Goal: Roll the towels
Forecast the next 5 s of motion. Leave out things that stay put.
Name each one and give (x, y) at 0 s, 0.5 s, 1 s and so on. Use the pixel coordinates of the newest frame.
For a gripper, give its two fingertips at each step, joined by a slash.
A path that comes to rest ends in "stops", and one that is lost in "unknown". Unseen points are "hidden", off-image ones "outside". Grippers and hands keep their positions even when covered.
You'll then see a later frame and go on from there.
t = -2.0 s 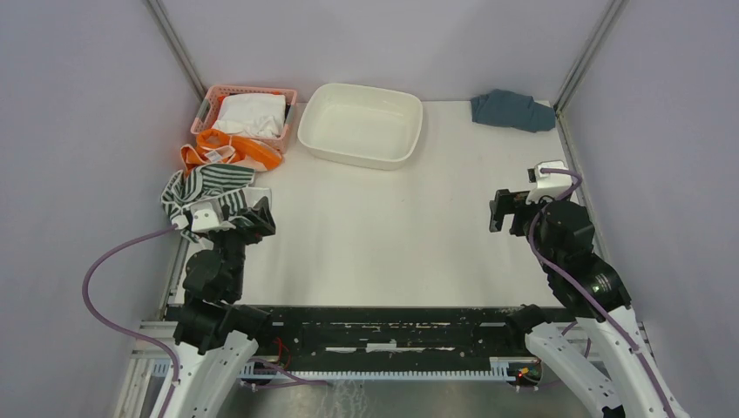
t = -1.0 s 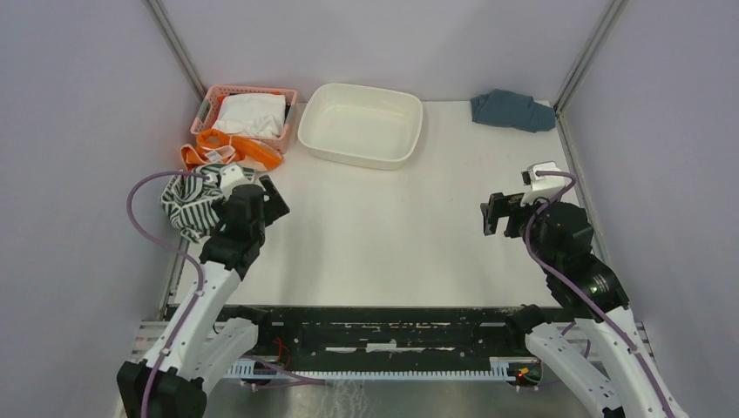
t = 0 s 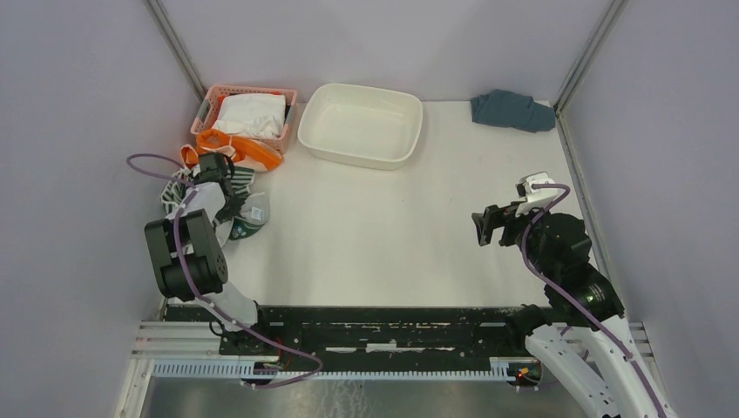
green and white striped towel: (216, 204) (240, 171) (341, 205) (383, 219) stops
robot's left gripper: (231, 215)/(231, 215) (242, 137)/(242, 137) (399, 163)/(408, 163) (360, 173)/(383, 170) (299, 189)/(318, 180) (303, 188)/(319, 180) (317, 193)/(328, 186) (319, 192)/(325, 188) (319, 200)/(326, 196) (313, 198)/(322, 195) (313, 199)/(321, 198)
robot's right gripper: (473, 212)/(508, 201) (471, 212)/(505, 201) (474, 210)/(509, 201) (471, 211)/(505, 203) (459, 219)/(491, 213) (450, 225)/(481, 216) (444, 226)/(472, 216) (442, 227)/(470, 216) (440, 229)/(467, 217) stops

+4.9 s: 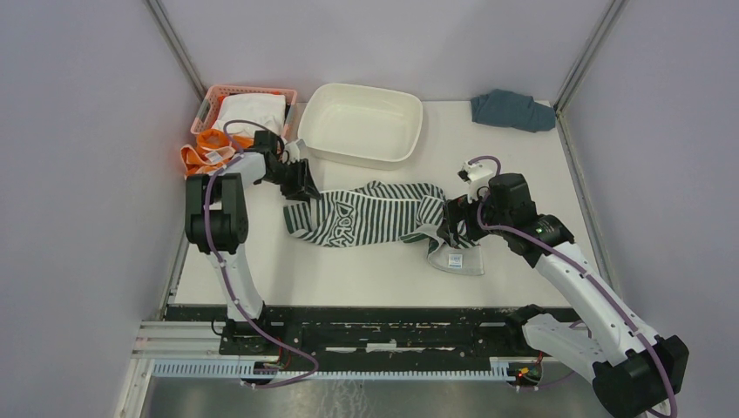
green and white striped towel: (383, 219) (380, 218) (369, 213) (370, 212) (372, 204) (370, 204) (369, 204) (369, 204) (375, 192) (378, 170) (361, 176)
robot's left gripper: (313, 199)/(321, 197) (315, 197)/(315, 197) (283, 172)/(283, 172) (268, 185)/(268, 185) (260, 185)/(260, 185) (264, 184)/(264, 184) (263, 184)/(263, 184) (263, 183)/(263, 183) (256, 158)/(256, 158) (225, 106)/(225, 106) (173, 122)/(173, 122)
robot's right gripper: (438, 231)/(464, 218) (437, 234)/(462, 220) (429, 237)/(452, 226) (428, 238)/(452, 242) (452, 203)/(475, 213) (463, 207)/(488, 212) (478, 219)/(501, 223) (485, 217)/(501, 221) (501, 205)/(501, 205) (535, 153)/(535, 153) (562, 156)/(562, 156)

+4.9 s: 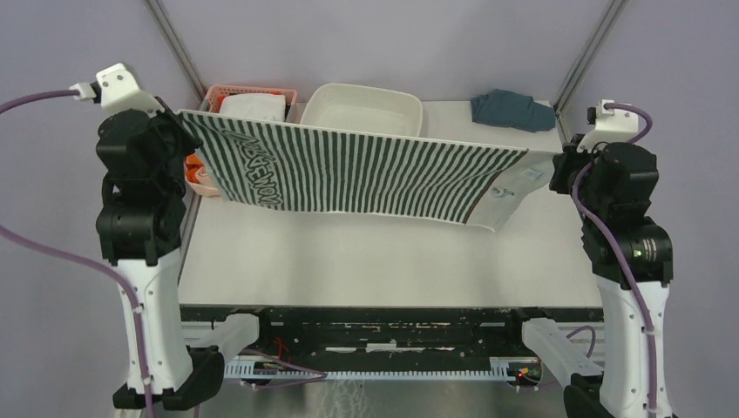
green and white striped towel: (358, 171) (382, 216) (397, 222) (400, 206) (400, 209) (401, 223) (404, 232) stops
robot's left gripper: (175, 116)/(175, 116) (240, 178)/(240, 178) (273, 166)/(273, 166) (272, 152)/(272, 152) (266, 163)/(266, 163) (266, 200)/(266, 200) (271, 229)/(271, 229) (272, 236)/(272, 236) (260, 251)/(274, 239) (264, 232)/(280, 216) (292, 212)/(307, 202)
robot's right gripper: (560, 155)/(560, 155) (537, 167)/(537, 167) (523, 156)/(523, 156) (522, 148)/(522, 148) (530, 165)/(530, 165) (543, 193)/(543, 193) (538, 234)/(538, 234) (537, 244)/(537, 244) (532, 248)/(546, 259) (517, 226)/(541, 242) (498, 203)/(523, 216)

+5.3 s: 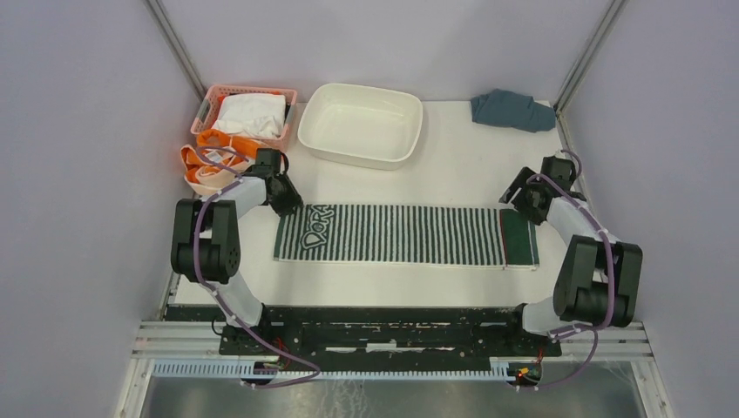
green and white striped towel: (405, 234) (402, 228) (399, 222) (398, 221) (398, 221) (398, 221) (397, 221) (395, 222) (396, 222) (405, 225) (409, 226)
robot's left gripper: (293, 210)/(301, 205) (289, 202)/(294, 199) (280, 205)/(291, 197) (275, 218)/(289, 210) (276, 223)/(289, 215) (275, 225)/(286, 219) (276, 225)/(282, 222) (274, 224)/(275, 224) (269, 224)/(270, 224) (267, 227)/(269, 227) (269, 222)/(278, 218)
robot's right gripper: (502, 199)/(522, 213) (504, 185)/(519, 198) (517, 183)/(534, 197) (522, 222)/(535, 235) (519, 231)/(529, 241) (524, 233)/(526, 234) (522, 235)/(522, 235) (522, 246)/(522, 246) (525, 246)/(525, 246) (535, 250)/(535, 250) (541, 252)/(546, 259)

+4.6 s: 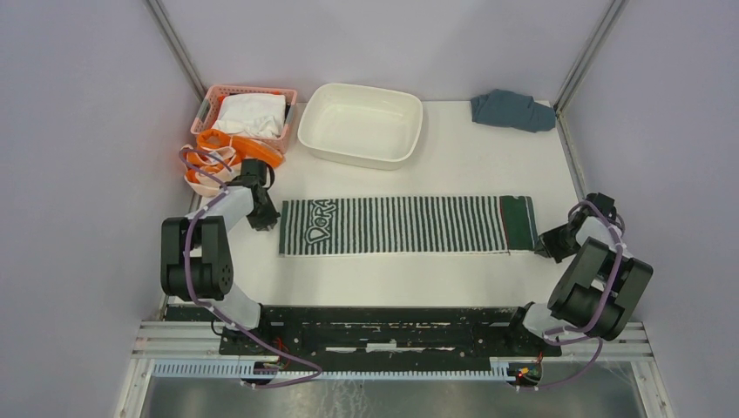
robot's left gripper: (267, 227)/(270, 226) (272, 221)/(282, 217) (292, 214)/(304, 211) (287, 220)/(297, 216) (287, 220)/(299, 215) (284, 212)/(302, 205) (282, 208)/(301, 201) stops
robot's right gripper: (537, 251)/(537, 251) (543, 250)/(549, 259) (526, 194)/(535, 206) (520, 199)/(526, 209) (526, 197)/(539, 208) (520, 216)/(536, 226) (517, 225)/(533, 233) (522, 222)/(540, 229) (519, 226)/(536, 231) (525, 229)/(525, 229) (545, 226)/(545, 226)

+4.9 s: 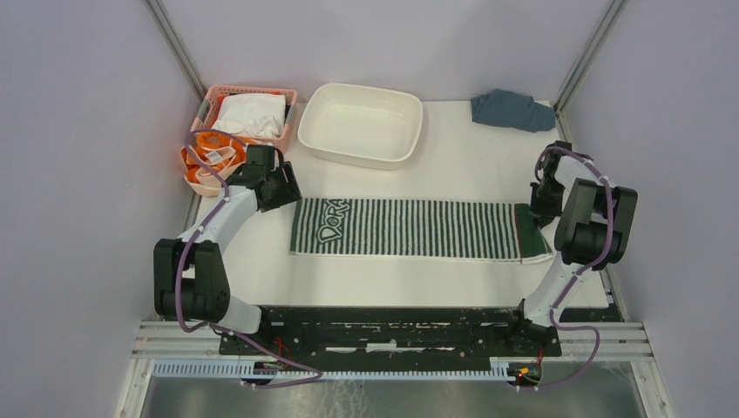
green and white striped towel: (418, 229) (417, 228) (416, 226) (415, 225) (408, 225) (400, 226) (394, 226) (394, 224) (394, 225) (392, 226) (388, 227)
robot's left gripper: (279, 204)/(299, 197) (295, 209)/(316, 202) (321, 224)/(336, 219) (334, 230)/(338, 228) (340, 232)/(340, 232) (341, 233)/(342, 233) (342, 233)/(342, 233) (338, 232)/(339, 232) (332, 232)/(334, 232) (333, 233)/(334, 233) (318, 224)/(330, 221)
robot's right gripper: (539, 229)/(539, 229) (575, 206)/(575, 206) (493, 196)/(493, 196) (427, 203)/(427, 203) (385, 204)/(385, 204) (370, 209)/(370, 209) (358, 213)/(358, 213) (359, 209)/(359, 209) (353, 211)/(353, 211) (343, 214)/(343, 214) (346, 218)/(346, 218)

